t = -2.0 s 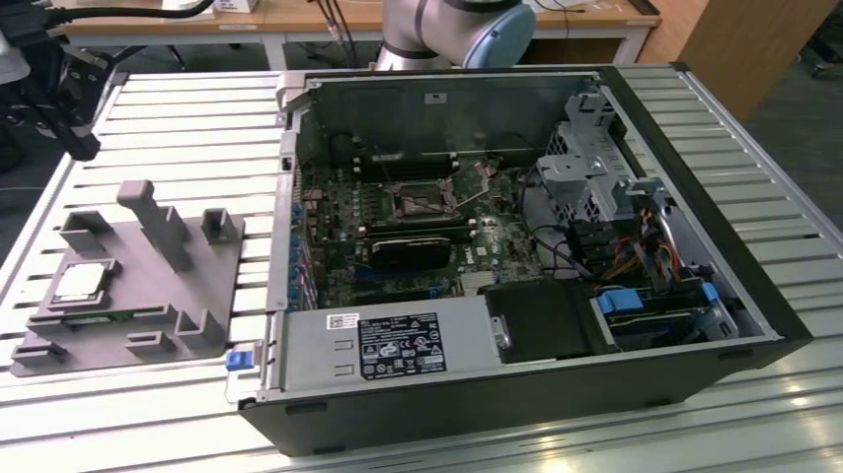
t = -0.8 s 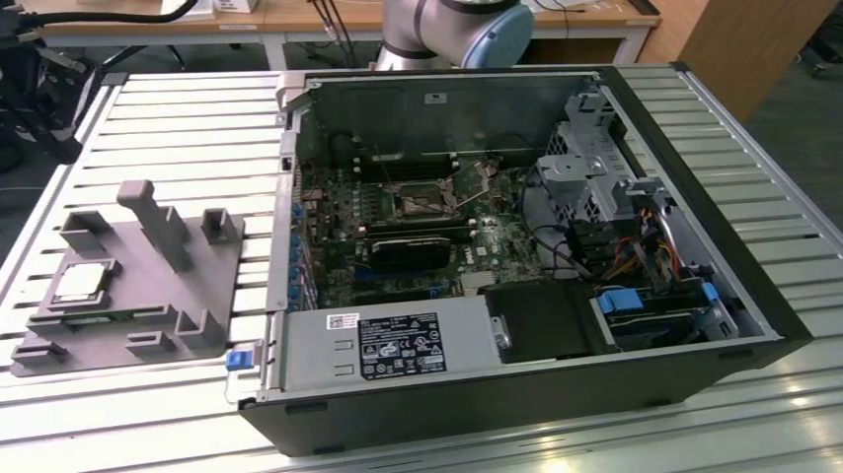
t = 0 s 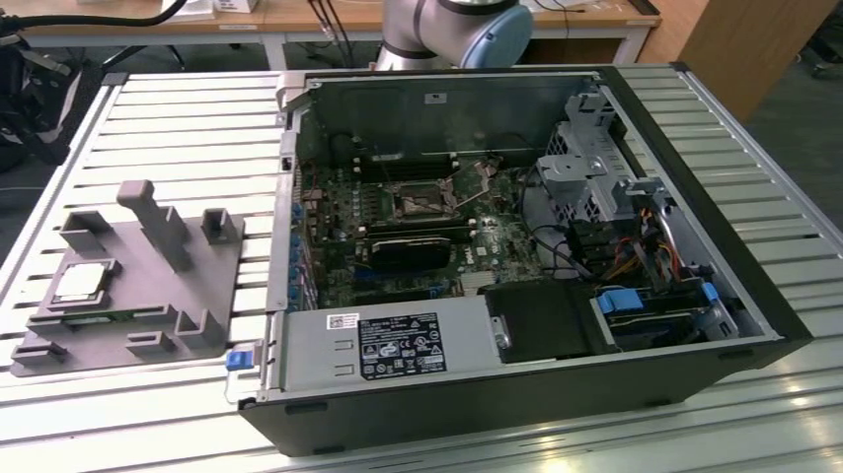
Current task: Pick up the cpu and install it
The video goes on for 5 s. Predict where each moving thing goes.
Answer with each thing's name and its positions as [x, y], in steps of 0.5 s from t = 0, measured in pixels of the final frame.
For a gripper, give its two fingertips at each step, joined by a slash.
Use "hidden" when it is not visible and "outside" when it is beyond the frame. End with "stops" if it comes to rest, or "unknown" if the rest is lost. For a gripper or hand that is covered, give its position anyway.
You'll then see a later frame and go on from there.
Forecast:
gripper: [70, 180]/[70, 180] [63, 181]/[62, 181] [56, 183]/[55, 183] [47, 185]/[46, 185] [40, 186]/[39, 186] [33, 188]/[33, 188] [25, 190]/[24, 190] [15, 192]/[14, 192] [7, 193]/[6, 193] stops

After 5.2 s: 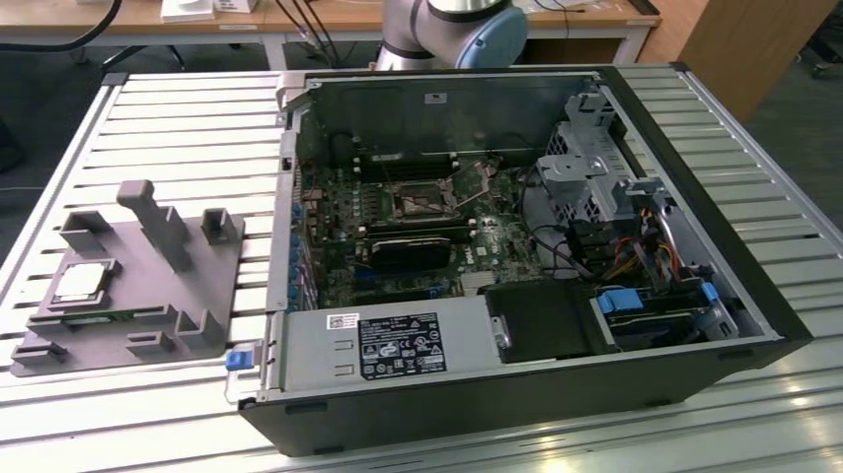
gripper: [4, 197]/[4, 197] [5, 199]/[4, 199] [9, 205]/[8, 205] [14, 214]/[13, 214] [21, 225]/[14, 225] [40, 231]/[13, 233] [58, 235]/[13, 237] [70, 238]/[8, 241] [77, 242]/[10, 245] [82, 246]/[16, 249] [87, 251]/[23, 255]

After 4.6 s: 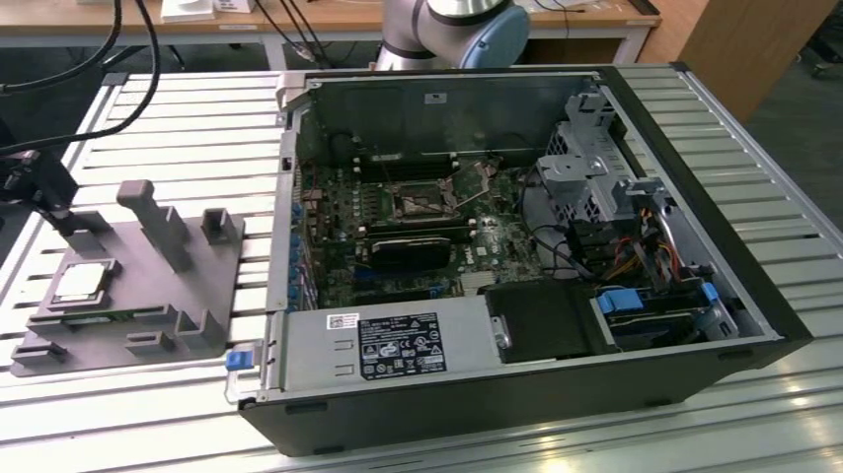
gripper: [83, 247]/[18, 250] [88, 253]/[24, 255] [92, 257]/[29, 261] [96, 261]/[33, 265] [99, 266]/[38, 268] [103, 270]/[42, 272] [103, 270]/[43, 273] [107, 273]/[47, 276] [109, 276]/[50, 279] [112, 280]/[53, 282] [114, 284]/[55, 286]

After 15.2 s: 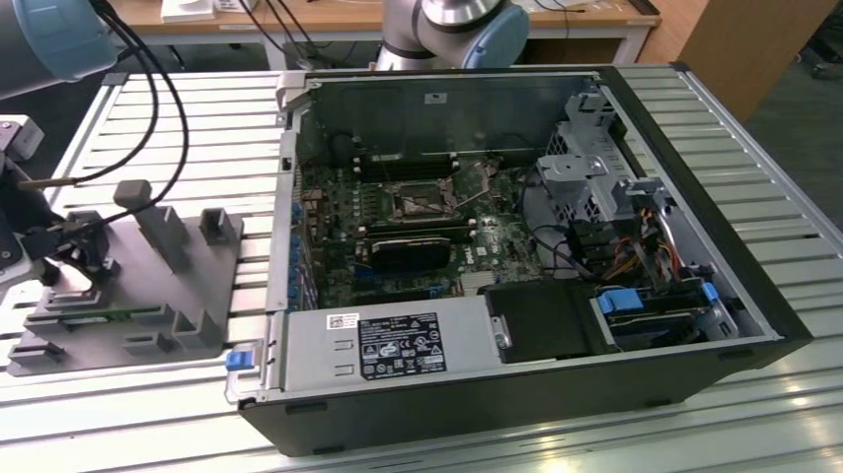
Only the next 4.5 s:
square silver CPU: [75, 277] [70, 273] [66, 269] [61, 265] [56, 261] [54, 259] [52, 257] [50, 255] stops
gripper: [108, 290]/[69, 292] [104, 286]/[64, 288] [100, 282]/[60, 284] [97, 279]/[57, 281] [93, 274]/[52, 276] [92, 273]/[51, 275] [90, 271]/[49, 273] [88, 269]/[47, 271] stops

